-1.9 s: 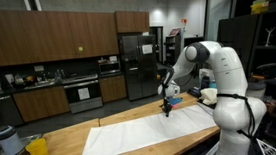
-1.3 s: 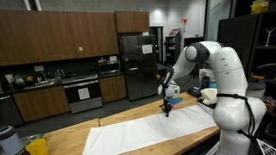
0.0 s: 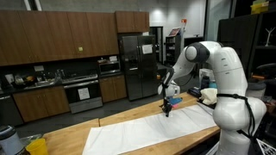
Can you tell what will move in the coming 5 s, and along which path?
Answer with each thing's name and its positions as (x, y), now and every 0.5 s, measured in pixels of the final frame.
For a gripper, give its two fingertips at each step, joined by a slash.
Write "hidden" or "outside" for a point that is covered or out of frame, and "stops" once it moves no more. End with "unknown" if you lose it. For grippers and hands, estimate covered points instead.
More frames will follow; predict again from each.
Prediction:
gripper: (167, 117)/(167, 117) (167, 117)/(167, 117) (167, 117)/(167, 117) (167, 117)/(167, 117) (167, 117)/(167, 117) (167, 110)/(167, 111) (168, 108)/(168, 108) (172, 103)/(172, 103) (177, 100)/(177, 100) stops

